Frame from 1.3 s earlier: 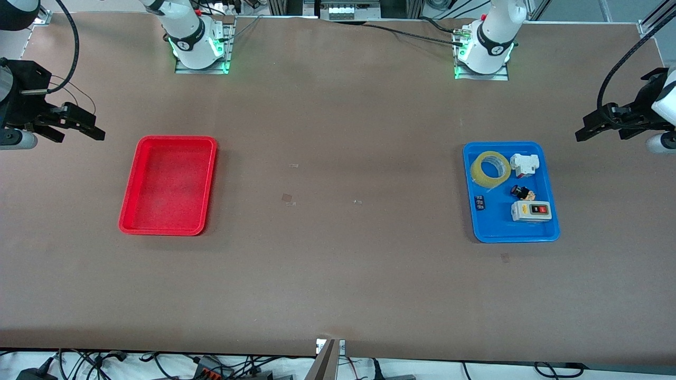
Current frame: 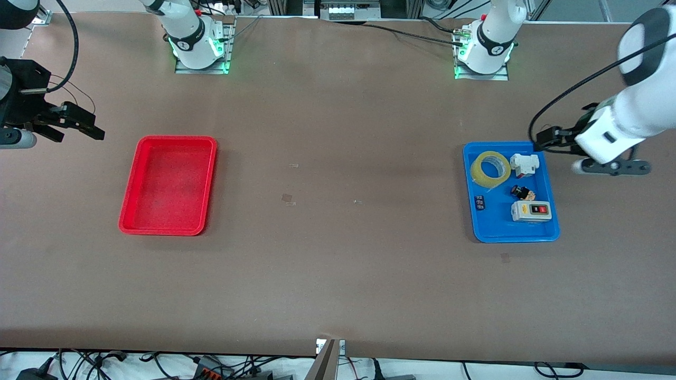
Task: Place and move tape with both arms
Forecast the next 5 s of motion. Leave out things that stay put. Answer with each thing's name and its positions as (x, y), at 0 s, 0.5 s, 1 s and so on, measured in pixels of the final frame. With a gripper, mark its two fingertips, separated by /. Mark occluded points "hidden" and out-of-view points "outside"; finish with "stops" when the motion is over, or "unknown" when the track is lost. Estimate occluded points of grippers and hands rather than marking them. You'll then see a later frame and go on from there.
yellow tape roll: (490, 169) (490, 169) (490, 169) (490, 169) (490, 168) (488, 165) (424, 169) (385, 173) (345, 176) (319, 178) (319, 178)
robot's left gripper: (538, 147)/(575, 148) (501, 158)/(531, 160) (489, 162)/(516, 163) (490, 163)/(516, 164) (498, 166)/(507, 166) (515, 164)/(522, 165) (429, 167)/(435, 166) (347, 171)/(352, 169) (325, 173)/(334, 168) (352, 179)/(377, 161) (485, 163)/(519, 150)
robot's right gripper: (56, 135)/(96, 134) (56, 135)/(96, 134) (57, 135)/(97, 134) (57, 135)/(97, 134) (57, 135)/(97, 134) (57, 135)/(98, 134) (57, 135)/(98, 134) (57, 135)/(98, 134) (57, 135)/(98, 134) (58, 135)/(98, 134) (118, 149)/(153, 144)

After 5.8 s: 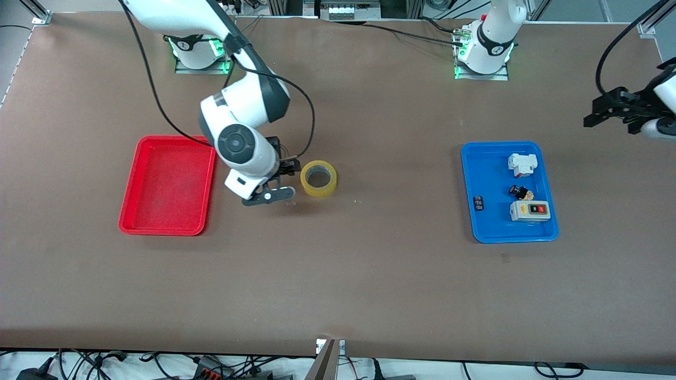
yellow tape roll: (319, 178) (319, 178) (319, 178) (286, 186) (253, 194) (220, 201) (194, 192) (173, 184) stops
robot's right gripper: (262, 177)/(292, 172) (292, 177)/(320, 174) (292, 180)/(319, 177) (296, 180)/(314, 179) (292, 186)/(299, 186) (196, 197)/(203, 199) (144, 188)/(151, 189) (152, 180)/(158, 181) (145, 179)/(164, 182) (85, 171)/(121, 175) (48, 167)/(90, 170)

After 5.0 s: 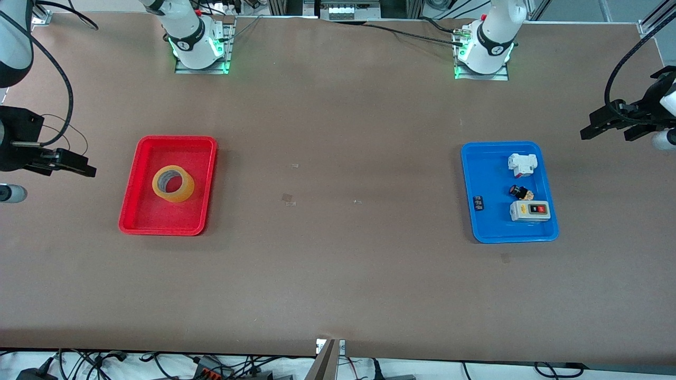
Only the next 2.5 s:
robot's right gripper: (46, 168)/(88, 171) (35, 177)/(78, 180) (51, 156)/(92, 156) (58, 141)/(98, 141) (56, 133)/(96, 133) (56, 133)/(96, 133)

